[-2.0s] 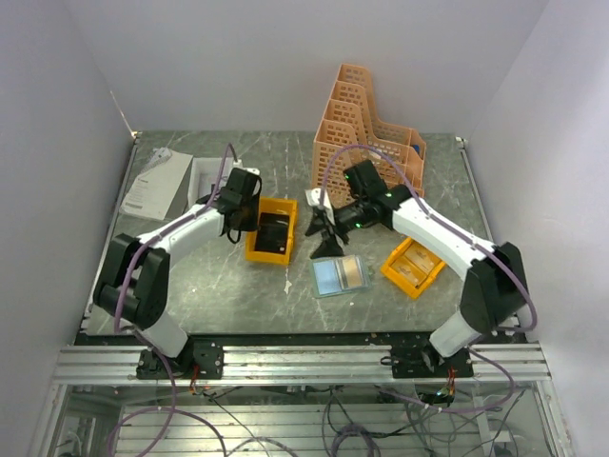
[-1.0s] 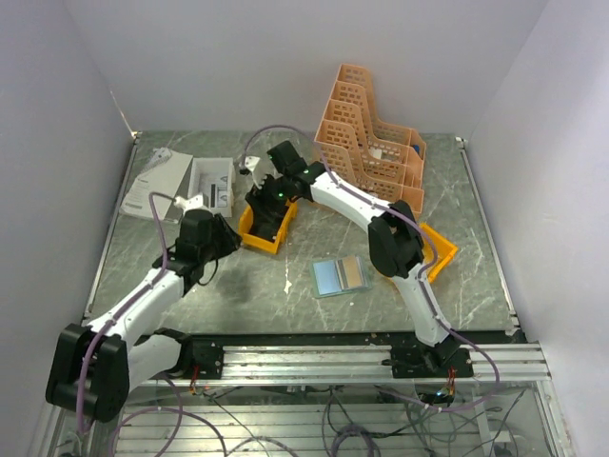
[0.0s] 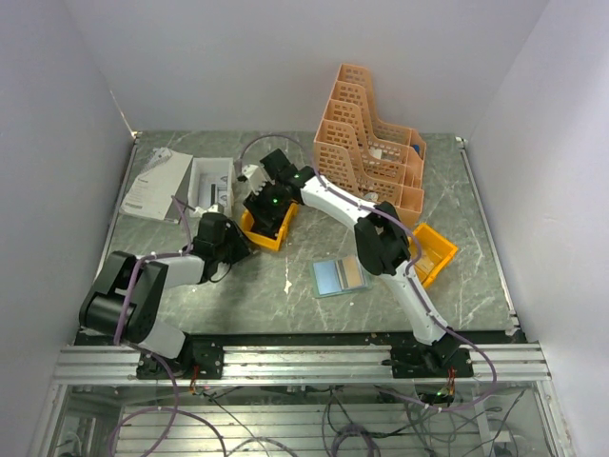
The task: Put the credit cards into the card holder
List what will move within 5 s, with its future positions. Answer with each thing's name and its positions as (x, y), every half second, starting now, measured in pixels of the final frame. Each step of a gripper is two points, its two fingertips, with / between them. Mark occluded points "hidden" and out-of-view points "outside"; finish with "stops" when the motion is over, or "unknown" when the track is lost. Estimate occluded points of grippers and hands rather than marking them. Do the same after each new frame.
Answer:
robot's right gripper: (257, 228)/(267, 215) (261, 231)/(268, 221) (255, 231)/(260, 224) (259, 220)/(267, 210) (264, 223)/(273, 210) (267, 230)/(272, 223) (265, 227)/(269, 222) (262, 229)/(265, 226) stops

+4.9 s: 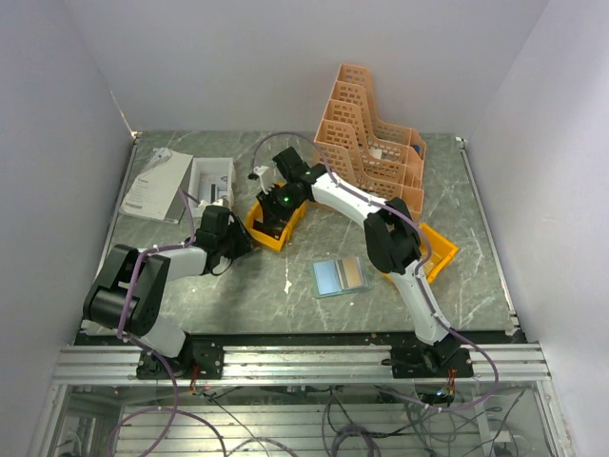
black credit card: (274, 219) (273, 219) (272, 216) (270, 214) (271, 215) (272, 214) (269, 206) (277, 207) (312, 233) (301, 226) (270, 200)
robot's left gripper: (251, 248)/(257, 244) (251, 248)/(257, 244) (251, 243)/(257, 239) (250, 241)/(257, 237) (250, 242)/(256, 239) (249, 242)/(256, 239) (242, 240)/(249, 236) (226, 233)/(238, 229) (250, 231)/(262, 237) (268, 239)/(273, 240) (245, 241)/(254, 237)
robot's right gripper: (264, 230)/(266, 228) (264, 236)/(266, 234) (265, 222)/(266, 221) (267, 217)/(268, 216) (266, 220)/(268, 218) (268, 218)/(269, 218) (267, 202)/(267, 201) (275, 204)/(275, 203) (311, 250)/(310, 249) (304, 219)/(304, 218) (268, 198)/(268, 197)

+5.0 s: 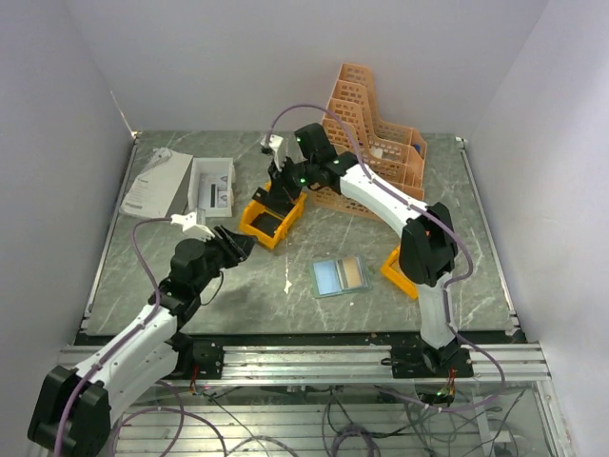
black credit card: (269, 200) (277, 194) (275, 191) (274, 192) (277, 193) (278, 194) (274, 193) (265, 190) (267, 203) (268, 217) (269, 219)
robot's left gripper: (245, 241)/(254, 237) (259, 224)/(266, 223) (270, 212)/(273, 212) (282, 208)/(282, 208) (285, 210)/(285, 210) (287, 211)/(287, 211) (279, 220)/(281, 220) (239, 241)/(251, 235) (237, 258)/(249, 249) (239, 254)/(251, 246) (238, 253)/(250, 244)
robot's right gripper: (268, 198)/(268, 198) (277, 196)/(278, 196) (275, 191)/(275, 191) (274, 193)/(274, 193) (272, 198)/(272, 199) (272, 199)/(272, 199) (266, 204)/(266, 204) (260, 197)/(260, 196) (262, 211)/(262, 210) (262, 216)/(263, 215) (262, 218)/(263, 218)

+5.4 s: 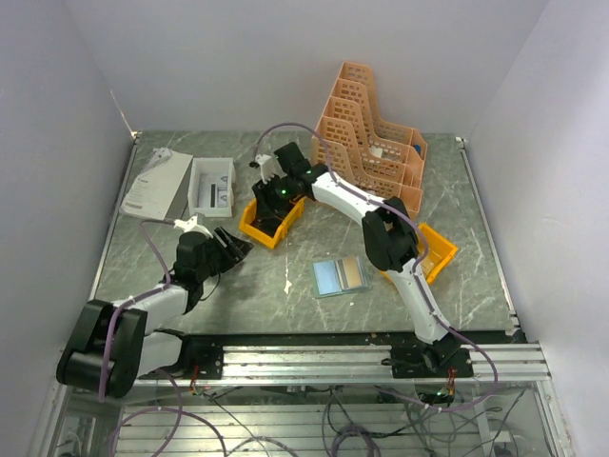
black credit card: (269, 219) (269, 221) (268, 223) (268, 229) (267, 234) (267, 234) (267, 234) (267, 233) stops
robot's right gripper: (257, 218)/(264, 211) (260, 221)/(268, 212) (259, 227)/(264, 222) (257, 229)/(260, 227) (256, 231)/(258, 229) (257, 232)/(258, 230) (254, 235)/(256, 233) (251, 242)/(253, 238) (251, 240)/(256, 232) (251, 233)/(257, 222) (255, 234)/(261, 223)

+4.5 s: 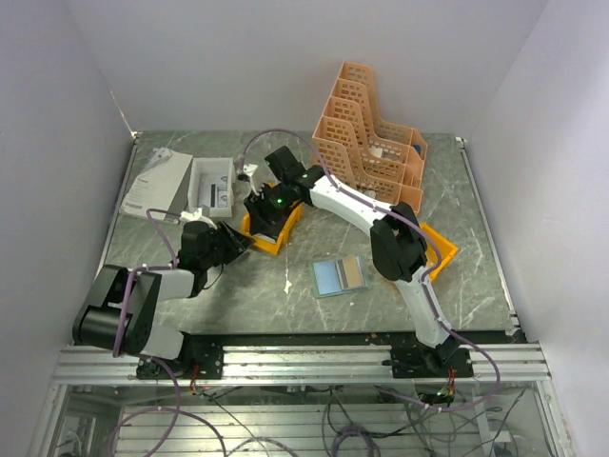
robot's right gripper: (251, 233)/(257, 223) (255, 234)/(261, 222) (257, 239)/(262, 231) (257, 238)/(262, 230) (258, 235)/(263, 228) (259, 232)/(265, 226) (261, 224)/(262, 222) (267, 218)/(268, 217) (264, 223)/(266, 222) stops

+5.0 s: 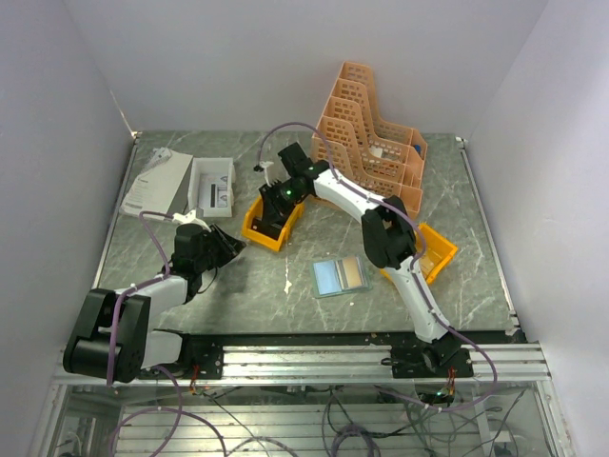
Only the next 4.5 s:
black credit card: (267, 228) (267, 228) (266, 227) (264, 227) (264, 227) (265, 227) (265, 228) (267, 222) (271, 218) (270, 202)
robot's right gripper: (262, 226)/(264, 224) (258, 236)/(260, 234) (259, 232)/(260, 231) (257, 229)/(258, 228) (257, 228)/(258, 227) (257, 228)/(259, 227) (258, 227)/(260, 226) (259, 224)/(261, 224) (262, 221)/(262, 220) (261, 208)/(262, 207)

